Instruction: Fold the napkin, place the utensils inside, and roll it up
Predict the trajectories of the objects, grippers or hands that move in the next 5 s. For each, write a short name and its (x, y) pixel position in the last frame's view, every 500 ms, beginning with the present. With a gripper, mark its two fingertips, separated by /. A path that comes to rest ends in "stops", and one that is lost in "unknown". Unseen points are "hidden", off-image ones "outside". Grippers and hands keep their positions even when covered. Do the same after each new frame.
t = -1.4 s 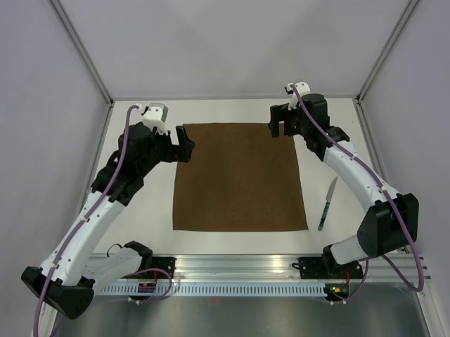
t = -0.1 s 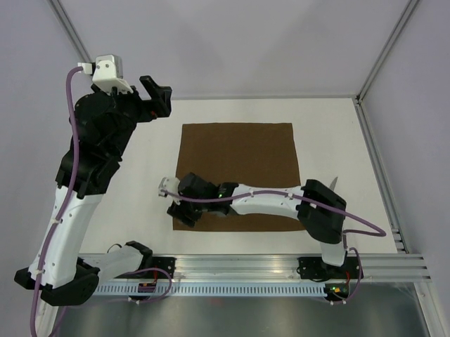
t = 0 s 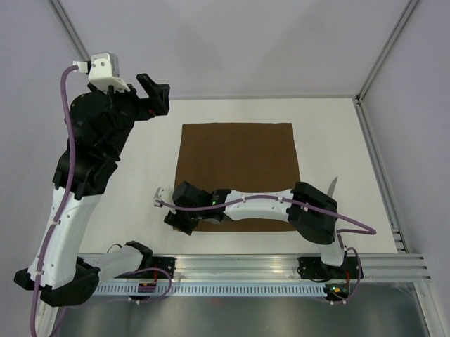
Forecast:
brown cloth napkin: (239, 178) (239, 178) (239, 178) (238, 178) (236, 180) (234, 182) (235, 182) (239, 179) (242, 177) (244, 174) (249, 170)
robot's left gripper: (137, 88)/(167, 85) (133, 86)/(164, 82) (135, 89)/(166, 85) (138, 91)/(168, 88) (139, 92)/(169, 89) (139, 92)/(169, 89) (144, 92)/(173, 89) (148, 92)/(177, 89) (150, 88)/(179, 85) (150, 91)/(179, 89) (159, 99)/(186, 96)
robot's right gripper: (178, 228)/(183, 214) (173, 231)/(177, 221) (172, 230)/(176, 220) (173, 228)/(176, 222) (169, 222)/(169, 222) (163, 216)/(163, 216) (177, 188)/(177, 188) (200, 172)/(200, 172) (209, 160)/(209, 160) (223, 148)/(223, 148) (248, 137)/(248, 137)

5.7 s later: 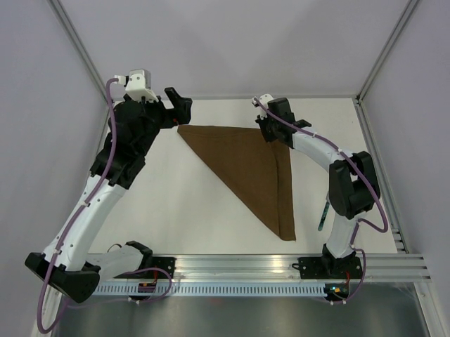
robot's left gripper: (164, 102)/(190, 99) (165, 102)/(191, 99) (168, 102)/(194, 100) (169, 104)/(195, 101) (170, 104)/(195, 102) (170, 104)/(196, 102) (171, 105)/(197, 102) (171, 107)/(197, 104) (179, 115)/(203, 112) (192, 120)/(212, 117) (194, 119)/(214, 116)
robot's right gripper: (265, 133)/(265, 133) (269, 132)/(269, 132) (274, 130)/(274, 130) (275, 130)/(275, 130) (279, 123)/(279, 123) (281, 123)/(281, 123) (282, 121)/(282, 121) (277, 128)/(289, 123) (300, 129)/(316, 125) (324, 177)/(339, 175) (322, 194)/(334, 192)

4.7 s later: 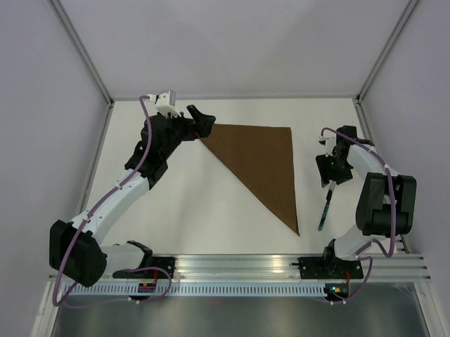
knife with green handle: (328, 204) (328, 204) (328, 204) (329, 205) (329, 202) (325, 189) (324, 173) (323, 172) (320, 163) (296, 139) (250, 152)
robot's left gripper: (193, 119)/(213, 117) (194, 120)/(214, 117) (194, 120)/(214, 117) (194, 121)/(214, 118) (195, 121)/(215, 118) (195, 121)/(215, 118) (196, 122)/(216, 119) (196, 122)/(216, 120) (192, 116)/(212, 113) (185, 111)/(206, 107) (176, 113)/(198, 108)
robot's right gripper: (323, 186)/(336, 183) (322, 197)/(334, 194) (324, 203)/(334, 200) (327, 203)/(332, 202) (327, 203)/(330, 202) (322, 184)/(324, 184) (320, 176)/(327, 174) (326, 180)/(326, 180) (325, 171)/(326, 171) (300, 148)/(301, 147) (254, 159)/(255, 158)

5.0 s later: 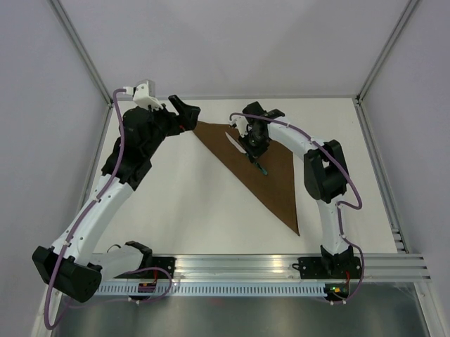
knife with green handle: (247, 154) (238, 157) (233, 163) (234, 166) stops
robot's left gripper: (176, 113)/(198, 108) (176, 115)/(197, 110) (176, 118)/(198, 113) (176, 118)/(198, 113) (176, 118)/(198, 113) (176, 118)/(198, 113) (176, 119)/(198, 114) (174, 114)/(197, 112) (231, 151)/(251, 167) (264, 201)/(275, 223) (283, 216)/(290, 237)
robot's right gripper: (253, 160)/(253, 160) (244, 164)/(244, 164) (239, 170)/(239, 169) (239, 173)/(240, 173) (239, 174)/(240, 174) (239, 174)/(240, 174) (237, 175)/(242, 172) (235, 168)/(243, 162) (284, 128)/(295, 126) (309, 127)/(318, 127) (308, 125)/(317, 126)

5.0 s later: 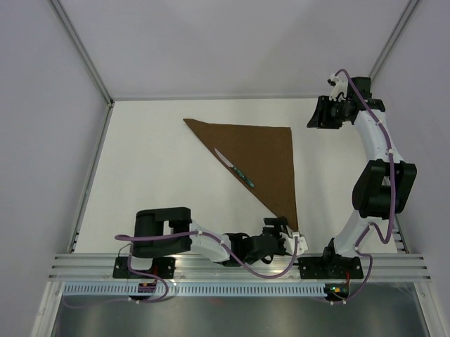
brown cloth napkin: (258, 162) (258, 162) (258, 162) (258, 162) (258, 162) (258, 162) (257, 160) (256, 158) (254, 156) (252, 153) (251, 152)
robot's left gripper: (285, 217)/(292, 236) (291, 227)/(295, 243) (297, 227)/(301, 242) (298, 229)/(300, 238) (298, 229)/(298, 231) (299, 231)/(299, 231) (299, 218)/(299, 218) (287, 195)/(287, 195) (264, 170)/(264, 170) (250, 158)/(250, 158) (240, 150)/(240, 150)

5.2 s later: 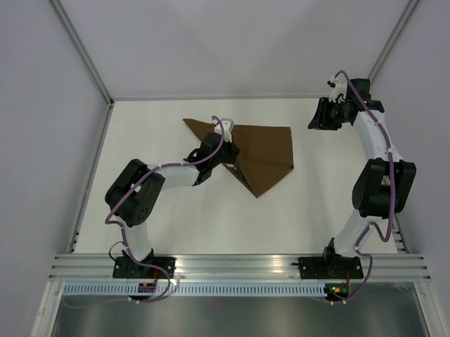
robot's left gripper: (239, 150)/(239, 150) (241, 153)/(241, 153) (241, 152)/(241, 152) (241, 152)/(241, 152) (239, 150)/(239, 150) (234, 146)/(234, 146) (231, 146)/(231, 146) (229, 147)/(229, 147) (226, 151)/(226, 151) (224, 151)/(224, 151) (219, 150)/(224, 150)

